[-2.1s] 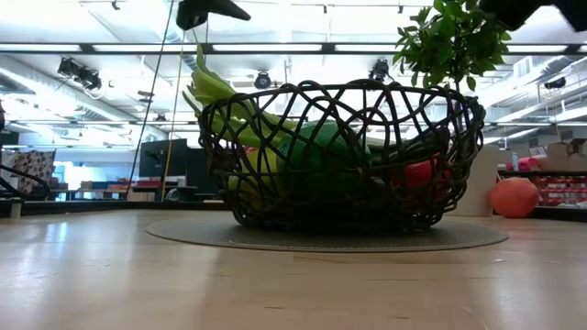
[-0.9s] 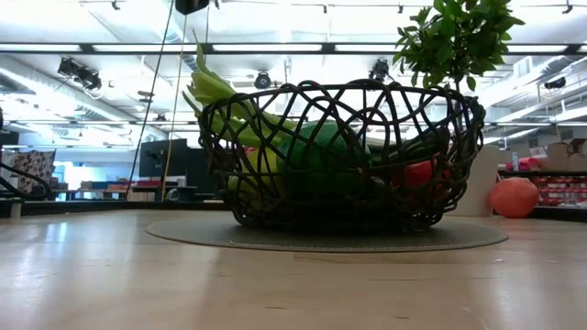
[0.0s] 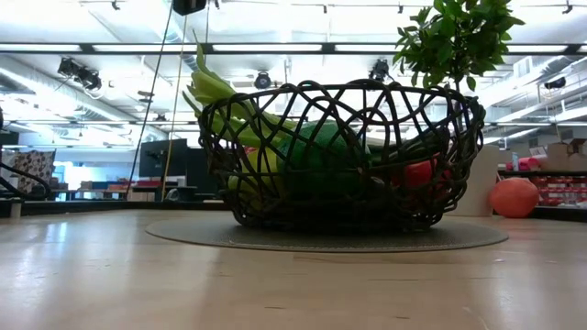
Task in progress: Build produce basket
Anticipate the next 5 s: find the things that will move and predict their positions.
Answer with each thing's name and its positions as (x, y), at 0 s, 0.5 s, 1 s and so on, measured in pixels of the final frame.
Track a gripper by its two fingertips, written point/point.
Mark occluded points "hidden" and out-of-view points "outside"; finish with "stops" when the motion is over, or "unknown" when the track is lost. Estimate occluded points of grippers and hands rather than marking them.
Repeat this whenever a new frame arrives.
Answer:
red bell pepper: hidden hidden hidden hidden hidden hidden (512, 42) (418, 34) (417, 52) (409, 53) (401, 55)
robot's right gripper: outside outside outside outside outside outside (511, 23)/(531, 67) (418, 10)/(433, 59) (414, 29)/(432, 75) (408, 33)/(429, 76) (394, 34)/(422, 76)

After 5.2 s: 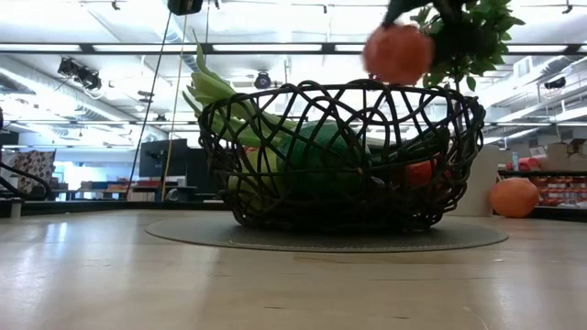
red bell pepper: (398, 55) (395, 120) (430, 114) stops
robot's left gripper: outside outside outside outside outside (253, 3)/outside (256, 13)/outside (255, 19)/outside (255, 21)/outside (246, 44)/(264, 20) (274, 87)/(291, 66)
robot's right gripper: (390, 32)/(418, 76) (364, 20)/(394, 68) (417, 66)/(449, 95) (415, 80)/(458, 99) (409, 86)/(454, 103) (477, 110)/(515, 102) (501, 149)/(531, 131) (509, 156)/(538, 135) (498, 170)/(534, 153) (488, 182)/(525, 166) (496, 188)/(532, 170)

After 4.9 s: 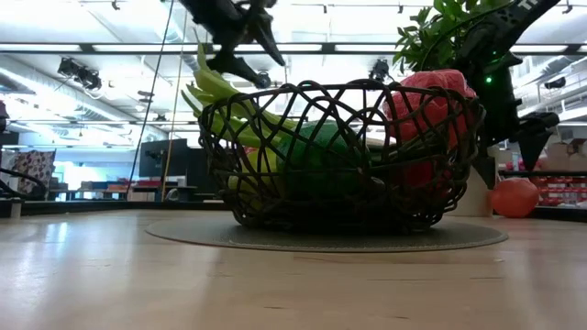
orange citrus fruit: (514, 197) (514, 197) (511, 198) (505, 187) (483, 138) (436, 71) (388, 40) (385, 132) stops
robot's left gripper: (265, 86)/(283, 66) (280, 86)/(296, 64) (279, 86)/(296, 65) (280, 86)/(296, 65) (280, 86)/(296, 65) (280, 86)/(296, 64) (282, 81)/(299, 58) (284, 77)/(301, 53) (284, 77)/(301, 53) (289, 71)/(305, 46) (297, 58)/(310, 28)
robot's right gripper: (493, 186)/(529, 169) (495, 198)/(533, 182) (487, 198)/(522, 187) (481, 187)/(515, 181) (463, 138)/(498, 142) (419, 63)/(450, 87) (374, 22)/(401, 59) (376, 22)/(403, 64) (375, 34)/(404, 72) outside/(373, 46) (324, 42)/(350, 78)

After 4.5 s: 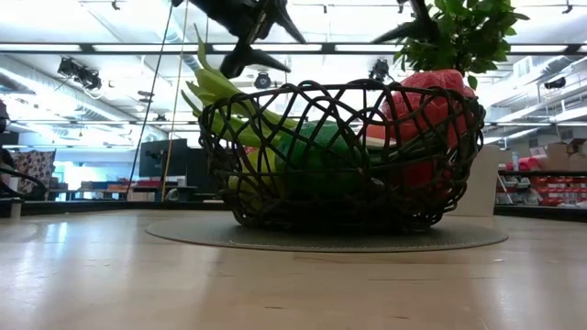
robot's left gripper: (289, 71)/(305, 46) (297, 58)/(310, 28) (253, 47)/(265, 22) (237, 24)/outside (218, 14)/outside (215, 18)/outside (213, 22)/outside stops
robot's right gripper: outside/(373, 46) (324, 42)/(350, 78) (318, 73)/(347, 104) (318, 126)/(350, 149) (323, 155)/(353, 175) (332, 158)/(359, 176) (336, 159)/(363, 176) (336, 159)/(363, 176) (340, 167)/(369, 183) (323, 172)/(350, 191) (321, 174)/(347, 193)

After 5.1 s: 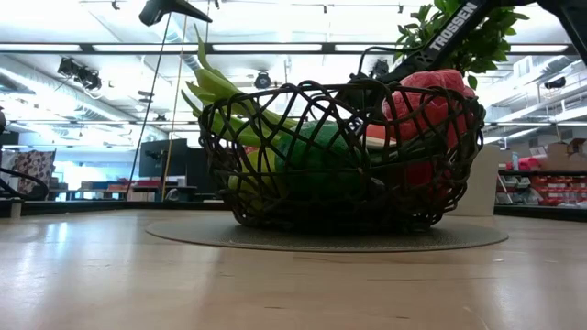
robot's left gripper: (213, 22)/outside (213, 22)/outside (219, 33)/(234, 11) (235, 29)/(249, 7) (235, 29)/(249, 6) (235, 30)/(250, 7) (235, 29)/(250, 6) (235, 27)/(250, 3) (235, 26)/(249, 2) (234, 22)/outside (234, 22)/outside
robot's right gripper: (322, 174)/(348, 193) (326, 177)/(352, 195) (334, 182)/(362, 199) (338, 183)/(365, 199) (347, 188)/(354, 193) (312, 162)/(313, 163) (306, 151)/(310, 158) (319, 168)/(336, 184) (312, 180)/(329, 197) (312, 180)/(327, 196) (306, 185)/(319, 200)

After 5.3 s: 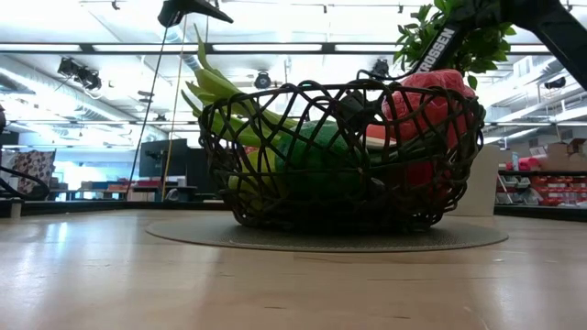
bunch of purple onions: hidden hidden (272, 122) (262, 93) (254, 76) (249, 45) (304, 28) (346, 17) (355, 36) (357, 62) (359, 88)
robot's left gripper: (234, 22)/outside (234, 22)/outside (235, 19)/outside (231, 4)/outside outside outside outside stops
robot's right gripper: (309, 189)/(316, 197) (295, 162)/(297, 167) (281, 127)/(282, 131) (266, 86)/(266, 90) (252, 69)/(252, 73) (243, 31)/(242, 36) (285, 14)/(286, 20) outside (305, 35)/(309, 42) (299, 65)/(304, 72) (315, 103)/(320, 109)

